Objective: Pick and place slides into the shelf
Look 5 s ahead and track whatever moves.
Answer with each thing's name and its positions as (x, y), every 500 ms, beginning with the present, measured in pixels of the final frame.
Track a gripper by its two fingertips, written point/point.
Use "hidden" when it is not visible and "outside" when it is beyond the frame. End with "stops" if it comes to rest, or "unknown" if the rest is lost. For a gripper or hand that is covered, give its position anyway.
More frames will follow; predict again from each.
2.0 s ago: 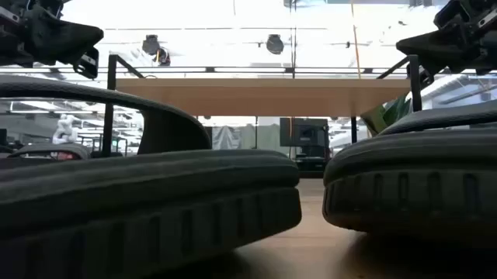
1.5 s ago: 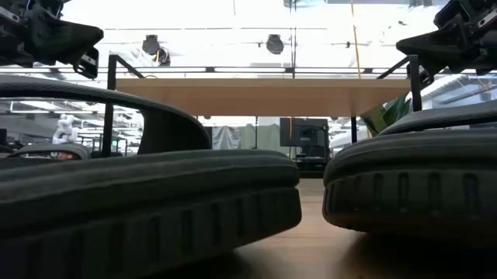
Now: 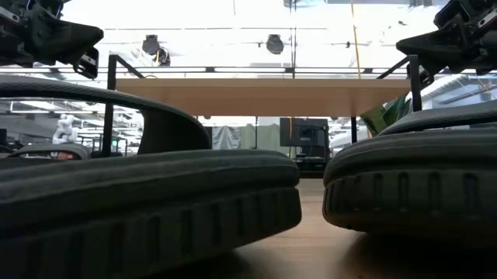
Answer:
robot's left gripper: (101, 34)/(98, 32) (101, 34)/(98, 32) (103, 27)/(101, 25) (112, 27)/(110, 25) (118, 32)/(117, 31) (119, 34)/(117, 33) (121, 38)/(121, 38) (121, 39)/(121, 39) (122, 44)/(121, 43) (122, 46)/(121, 46) (122, 49)/(121, 48)
robot's right gripper: (400, 44)/(400, 44) (400, 44)/(400, 44) (400, 44)/(400, 44) (400, 35)/(400, 35) (402, 36)/(402, 36) (429, 58)/(429, 58) (442, 90)/(442, 90) (465, 116)/(458, 124) (460, 120)/(451, 137) (459, 127)/(461, 145) (463, 133)/(466, 151)

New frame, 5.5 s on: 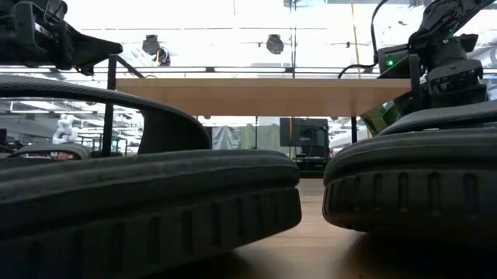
black slide sandal: hidden hidden hidden (453, 101) (424, 87) (391, 63) (350, 37) (333, 32) (328, 57) (337, 69) (345, 71)
wooden shelf with black metal frame: (262, 102) (262, 102) (262, 102) (262, 102) (262, 102) (262, 102) (262, 102) (262, 102) (265, 102) (276, 101) (286, 102)
robot's right gripper: (471, 142)/(474, 159) (477, 147)/(477, 154) (490, 134)/(490, 134) (457, 87)/(457, 87) (431, 57)/(431, 57) (400, 41)/(399, 41) (365, 15)/(365, 16) (347, 11)/(347, 11) (337, 41)/(337, 41) (351, 68)/(350, 69) (345, 77)/(340, 84)

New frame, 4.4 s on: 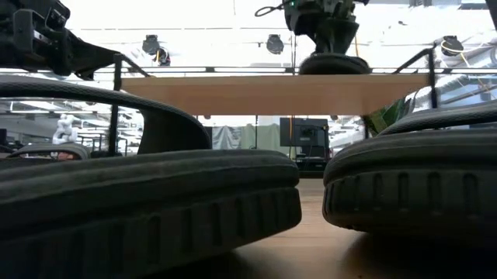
black slide sandal: (335, 68) (346, 71) (343, 75) (343, 75) (343, 75) (343, 75) (343, 75) (339, 75) stops
wooden shelf with black metal frame: (274, 101) (286, 102) (285, 104) (285, 104) (285, 104) (285, 104) (285, 104) (280, 104) stops
robot's right gripper: (346, 64)/(346, 65) (349, 77)/(344, 83) (343, 58)/(335, 68) (375, 40)/(374, 42) (409, 57)/(409, 58) (413, 75)/(413, 75) (396, 87)/(396, 87) (386, 89)/(386, 89) (392, 87)/(392, 87) (362, 51)/(362, 51) (349, 28)/(345, 29)

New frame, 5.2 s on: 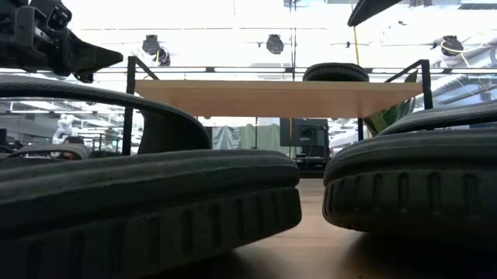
black slide sandal: (335, 75) (335, 75) (335, 75) (335, 75) (335, 75) (335, 75) (335, 75) (335, 75) (335, 75) (335, 71) (334, 65)
robot's left gripper: (122, 58)/(121, 57) (121, 31)/(121, 30) (186, 19)/(185, 19) (246, 16)/(246, 13) (305, 30)/(312, 27) (326, 37)/(334, 45) (324, 49)/(329, 63) (322, 54)/(327, 67) (322, 65)/(327, 79) (328, 73)/(329, 78) (320, 61)/(320, 61)
robot's right gripper: (355, 22)/(353, 22) (371, 19)/(370, 19) (361, 16)/(361, 16) (362, 26)/(362, 26) (363, 21)/(363, 21) stops

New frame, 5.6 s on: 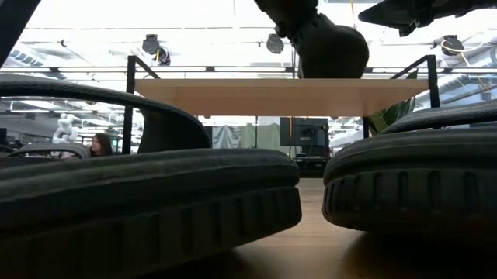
black slide sandal: (332, 58) (337, 58) (341, 58) (346, 59) (352, 64) (355, 64) (354, 59) (356, 59) (358, 62) stops
robot's left gripper: (328, 51)/(328, 51) (336, 53)/(336, 53) (327, 35)/(327, 35) (340, 49)/(340, 49) (349, 49)/(353, 55) (347, 39)/(360, 60) (347, 29)/(356, 52) (349, 24)/(358, 44) (354, 38)/(365, 58) (357, 9)/(367, 35) (372, 2)/(372, 12)

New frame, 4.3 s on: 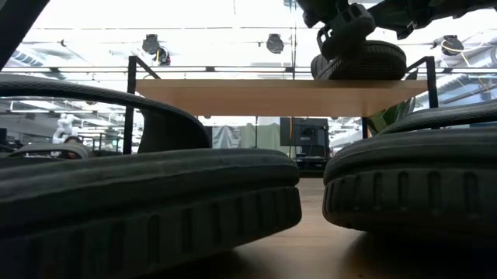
robot's left gripper: (356, 32)/(367, 56) outside/(370, 10) (397, 14)/(397, 15) (387, 41)/(387, 41) (383, 46)/(383, 46) outside (149, 0)/(149, 0) (146, 11)/(146, 11) (166, 33)/(166, 33) (169, 38)/(169, 38) (169, 38)/(169, 38)
robot's right gripper: (357, 18)/(357, 18) (357, 18)/(357, 18) (358, 17)/(358, 17) (358, 18)/(358, 18) (358, 18)/(358, 18) (362, 10)/(362, 10) (370, 3)/(370, 3) outside (409, 2)/(409, 2) (448, 41)/(448, 41) (425, 69)/(425, 69)

